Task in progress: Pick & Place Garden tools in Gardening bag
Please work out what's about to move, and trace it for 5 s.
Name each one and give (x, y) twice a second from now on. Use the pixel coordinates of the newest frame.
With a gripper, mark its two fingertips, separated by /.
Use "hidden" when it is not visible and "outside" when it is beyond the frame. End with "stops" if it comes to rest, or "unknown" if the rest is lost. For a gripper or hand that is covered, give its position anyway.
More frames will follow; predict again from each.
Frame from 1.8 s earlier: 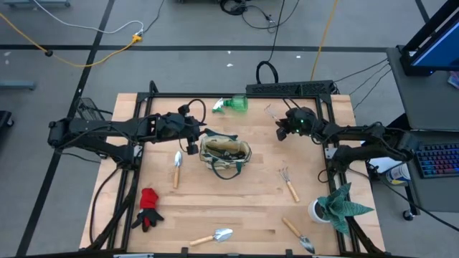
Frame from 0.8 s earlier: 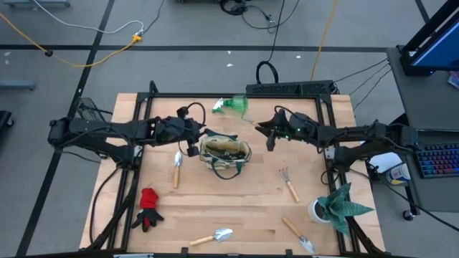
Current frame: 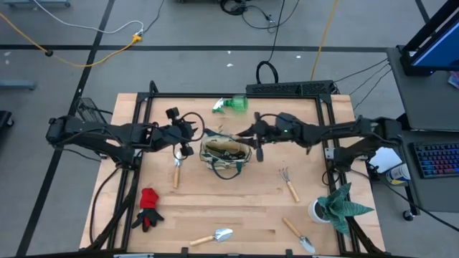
canvas gardening bag with green handles: (225, 153) (225, 152) (226, 151) (228, 150) (231, 149) (232, 149) (232, 149) (232, 150) (234, 150) (235, 151) (237, 152)
small hand rake with wooden handle: (232, 136) (222, 143) (224, 150) (226, 148) (229, 148) (231, 149) (231, 149) (231, 150) hidden hidden hidden
robot's left gripper: (196, 122)/(198, 127) (182, 120)/(185, 125) (181, 120)/(184, 125) (181, 120)/(184, 125) (181, 120)/(184, 125) (182, 120)/(184, 125) (181, 120)/(184, 125) (182, 121)/(184, 126) (183, 123)/(185, 128) (185, 130)/(187, 135) (188, 142)/(191, 147)
robot's right gripper: (235, 140)/(235, 137) (222, 147)/(222, 144) (229, 154)/(229, 151) (230, 145)/(230, 142) (235, 149)/(235, 146) (235, 149)/(234, 145) (235, 150)/(234, 145) (234, 150)/(234, 144) stops

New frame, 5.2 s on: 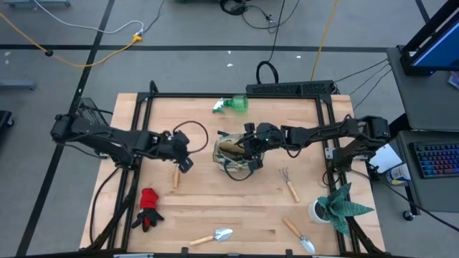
canvas gardening bag with green handles: (238, 153) (239, 154) (239, 155) (240, 156) (240, 156) (240, 156) (238, 156) (236, 157) (235, 158) (229, 165) (229, 166)
robot's left gripper: (187, 150)/(190, 154) (186, 160)/(189, 164) (186, 160)/(189, 164) (202, 154)/(204, 159) (219, 158)/(218, 163) (222, 156)/(221, 161) (217, 160)/(217, 160) (213, 160)/(213, 160) stops

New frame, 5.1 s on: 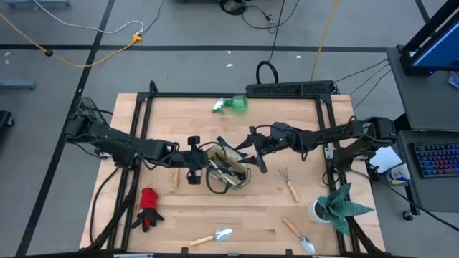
canvas gardening bag with green handles: (229, 166) (229, 166) (230, 164) (231, 158) (232, 154) stops
robot's left gripper: (210, 160)/(210, 161) (212, 160)/(212, 161) (214, 160)/(214, 161) (213, 157)/(213, 158) (214, 155)/(214, 156) (212, 157)/(212, 158) (212, 157)/(212, 158) (213, 153)/(213, 162) (200, 150)/(202, 159) (178, 153)/(183, 159) (166, 165)/(173, 170)
robot's right gripper: (238, 160)/(235, 149) (240, 154)/(239, 144) (240, 151)/(240, 150) (240, 141)/(240, 141) (241, 136)/(241, 136) (242, 135)/(243, 134) (241, 136)/(242, 130) (241, 135)/(242, 128) (243, 133)/(244, 125) stops

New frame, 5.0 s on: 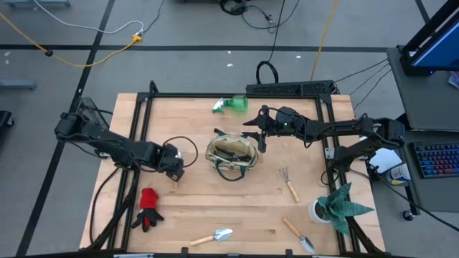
narrow trowel with wooden handle: (177, 169) (177, 169) (177, 169) (177, 169) (177, 169) (177, 169) (176, 169) (179, 168) (183, 167) (187, 167) (189, 167)
robot's left gripper: (166, 165)/(172, 170) (171, 166)/(177, 170) (172, 166)/(178, 171) (172, 164)/(178, 169) (177, 166)/(183, 171) (174, 171)/(181, 174) (174, 174)/(180, 178) (176, 172)/(179, 174) (184, 171)/(186, 173) stops

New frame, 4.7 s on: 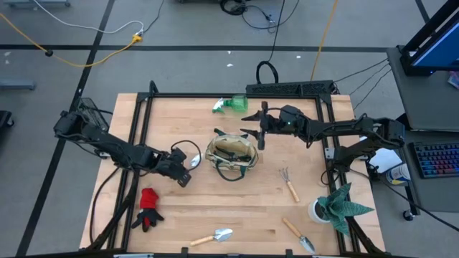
narrow trowel with wooden handle: (189, 166) (189, 167) (191, 166) (202, 163) (213, 159) (218, 161) (219, 161) (220, 161) (222, 160) (224, 157) (224, 157)
robot's left gripper: (187, 170)/(188, 172) (182, 170)/(184, 172) (186, 169)/(187, 172) (199, 165)/(200, 167) (211, 162)/(211, 164) (218, 160)/(218, 162) (218, 162)/(218, 163) (219, 161)/(219, 163) (220, 160)/(219, 162) (222, 155)/(221, 157) (222, 156)/(221, 158)
robot's right gripper: (240, 129)/(241, 120) (239, 138)/(239, 128) (239, 142)/(239, 132) (239, 150)/(238, 141) (239, 153)/(237, 144) (241, 159)/(238, 151) (240, 158)/(238, 150) (240, 158)/(238, 149) (242, 162)/(239, 153) (240, 159)/(239, 156) (239, 155)/(239, 155)

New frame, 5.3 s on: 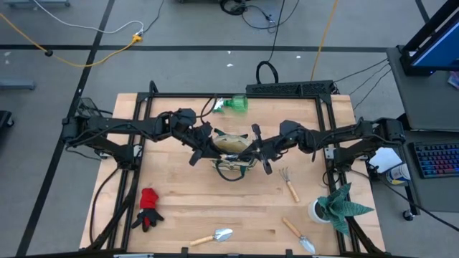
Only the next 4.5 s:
narrow trowel with wooden handle: (224, 156) (225, 155) (227, 152) (230, 149) (231, 147) (229, 148) (226, 148) hidden hidden hidden
robot's left gripper: (222, 155)/(221, 158) (224, 148)/(223, 153) (222, 149)/(221, 153) (219, 149)/(219, 154) (213, 142)/(214, 146) (210, 139)/(212, 144) stops
robot's right gripper: (239, 155)/(239, 155) (239, 150)/(239, 150) (239, 141)/(239, 141) (246, 143)/(246, 143) (246, 145)/(246, 145) (235, 146)/(235, 146) (233, 151)/(233, 151) (237, 157)/(237, 157) (238, 155)/(238, 153) (237, 156)/(238, 151)

